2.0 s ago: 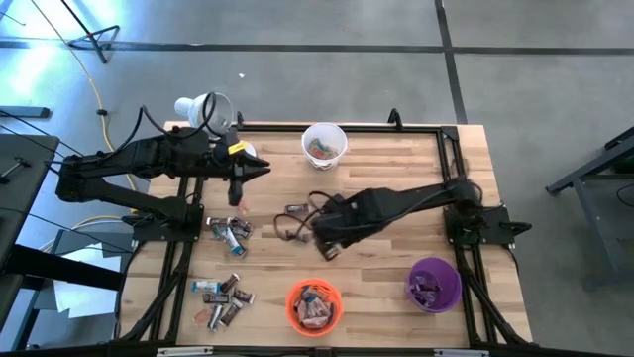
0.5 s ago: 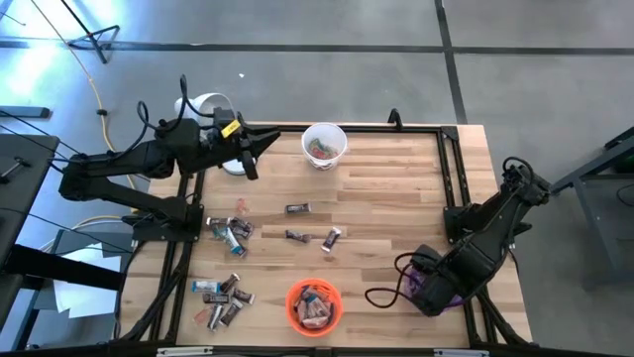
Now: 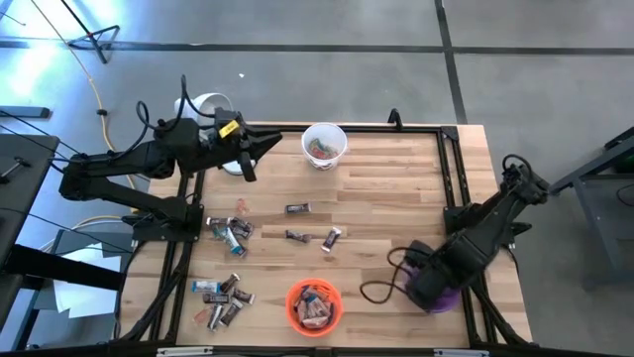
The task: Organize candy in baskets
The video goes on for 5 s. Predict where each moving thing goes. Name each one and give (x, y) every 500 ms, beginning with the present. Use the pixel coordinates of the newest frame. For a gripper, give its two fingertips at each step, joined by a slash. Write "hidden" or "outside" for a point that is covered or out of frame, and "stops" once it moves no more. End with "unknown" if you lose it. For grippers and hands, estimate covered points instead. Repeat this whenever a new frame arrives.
robot's left gripper: (281, 132)/(282, 135) (282, 135)/(283, 138) (263, 127)/(264, 130) (241, 122)/(243, 125) (241, 127)/(243, 130) (243, 132)/(244, 136) stops
robot's right gripper: (429, 285)/(435, 275) (368, 216)/(377, 212) (322, 223)/(331, 225) (327, 240)/(335, 242) (330, 238)/(338, 240) (329, 242)/(337, 244) (332, 239)/(338, 240) (336, 239)/(336, 239) (337, 236)/(337, 236) (334, 241)/(334, 241) (337, 232)/(337, 232)

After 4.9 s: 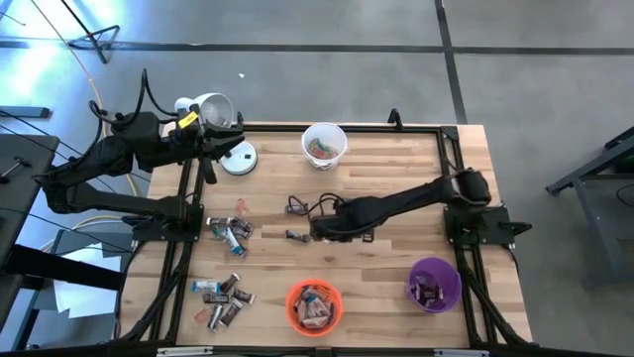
robot's left gripper: (243, 132)/(244, 136) (244, 129)/(245, 133) (273, 121)/(274, 125) (301, 117)/(302, 120) (301, 115)/(303, 118) (296, 114)/(297, 117) (296, 128)/(297, 131) (266, 165)/(266, 169) (257, 175)/(258, 178) stops
robot's right gripper: (335, 234)/(335, 234) (350, 238)/(350, 238) (384, 255)/(384, 255) (434, 274)/(434, 274) (442, 280)/(442, 280) (438, 284)/(448, 277) (401, 245)/(408, 237) (351, 225)/(358, 221) (327, 226)/(328, 217) (310, 226)/(312, 219) (301, 238)/(303, 231)

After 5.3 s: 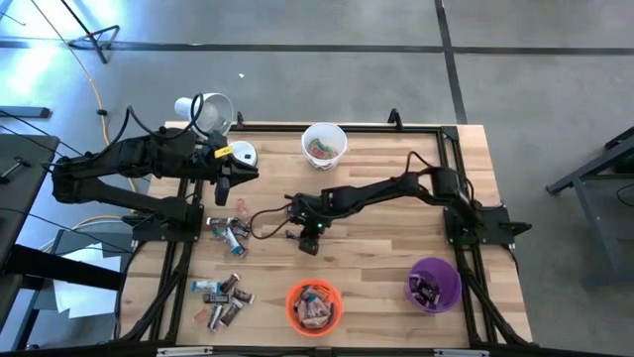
dark wrapped candy bar: (297, 236) (293, 234) (294, 231) (301, 228) hidden hidden hidden hidden (429, 285) stops
robot's left gripper: (258, 171)/(258, 174) (258, 171)/(258, 174) (257, 171)/(258, 174) (253, 171)/(254, 174) (253, 171)/(254, 174) (259, 158)/(260, 160) (291, 155)/(292, 158) (302, 156)/(303, 159) (303, 159)/(303, 162) (282, 182)/(283, 185) (270, 191)/(270, 195)
robot's right gripper: (301, 242)/(303, 235) (299, 240)/(301, 234) (300, 235)/(300, 234) (308, 231)/(308, 231) (349, 225)/(350, 225) (390, 259)/(390, 259) (440, 282)/(440, 282) (447, 284)/(451, 280) (430, 270)/(437, 261) (371, 223)/(380, 216) (333, 201)/(338, 192)

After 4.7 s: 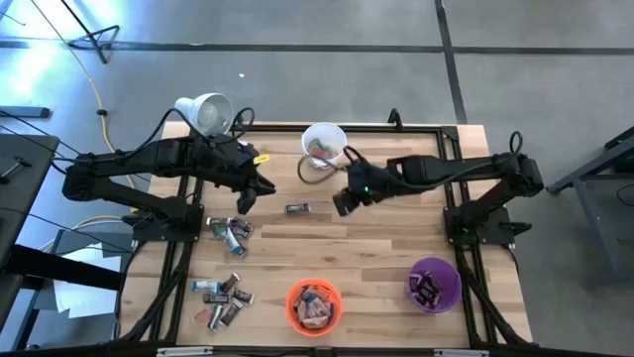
robot's left gripper: (274, 188)/(275, 191) (269, 193)/(270, 196) (271, 193)/(272, 196) (271, 190)/(272, 193) (271, 190)/(272, 193) (271, 190)/(272, 193) (271, 191)/(272, 193) (272, 188)/(272, 191) (281, 170)/(282, 172) (288, 152)/(289, 155) (301, 164)/(302, 166)
robot's right gripper: (339, 202)/(347, 197) (325, 204)/(325, 193) (311, 204)/(310, 193) (301, 211)/(300, 201) (305, 214)/(306, 207) (314, 214)/(315, 212) (344, 207)/(345, 206) (361, 222)/(362, 220) (402, 248)/(404, 247) (445, 265)/(446, 265) (451, 283)/(455, 280)

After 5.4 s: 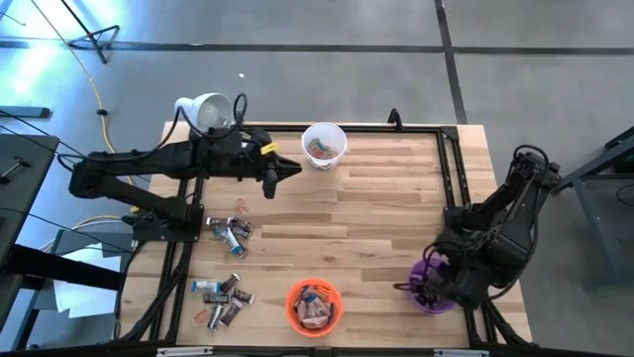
dark candy bar with white ends: (421, 288) (418, 296) (414, 310) stops
purple plastic basket: (434, 286) (431, 297) (427, 313) stops
robot's left gripper: (300, 166)/(302, 168) (296, 167)/(297, 170) (283, 164)/(284, 166) (278, 162)/(278, 165) (278, 164)/(278, 167) (262, 200)/(263, 203) (233, 229)/(235, 231) (234, 223)/(237, 226) (235, 231)/(235, 235) (239, 213)/(242, 215) (231, 201)/(237, 205)
robot's right gripper: (443, 271)/(451, 263) (434, 252)/(438, 250) (420, 267)/(420, 267) (415, 285)/(415, 285) (407, 275)/(407, 275) (386, 263)/(386, 263) (369, 252)/(369, 252) (374, 248)/(374, 248) (388, 241)/(388, 241) (392, 234)/(392, 234) (391, 232)/(391, 232)

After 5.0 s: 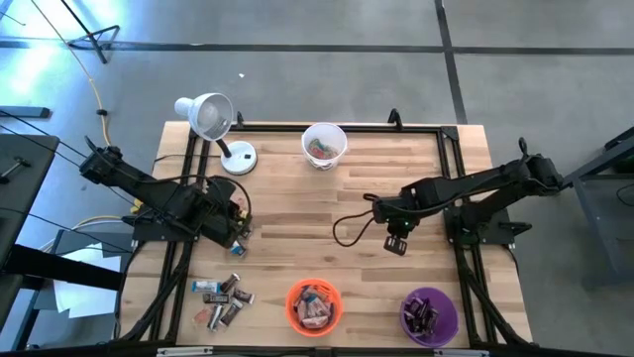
pink candy in clear wrapper: (242, 206) hidden hidden hidden hidden hidden hidden hidden (290, 126) (316, 127) (325, 141)
robot's left gripper: (231, 201)/(237, 205) (234, 199)/(243, 202) (222, 198)/(231, 199) (235, 203)/(243, 203) (238, 210)/(247, 210) (232, 212)/(239, 211) (245, 213)/(246, 213) (278, 178)/(278, 178) (293, 136)/(293, 136) (315, 137)/(315, 137) (316, 134)/(318, 135)
robot's right gripper: (391, 232)/(391, 232) (391, 229)/(391, 229) (391, 221)/(391, 221) (391, 217)/(391, 217) (391, 217)/(391, 217) (390, 217)/(390, 217) (388, 217)/(388, 217) (388, 217)/(388, 217) (386, 216)/(386, 216) (382, 212)/(382, 212) (382, 209)/(382, 209)

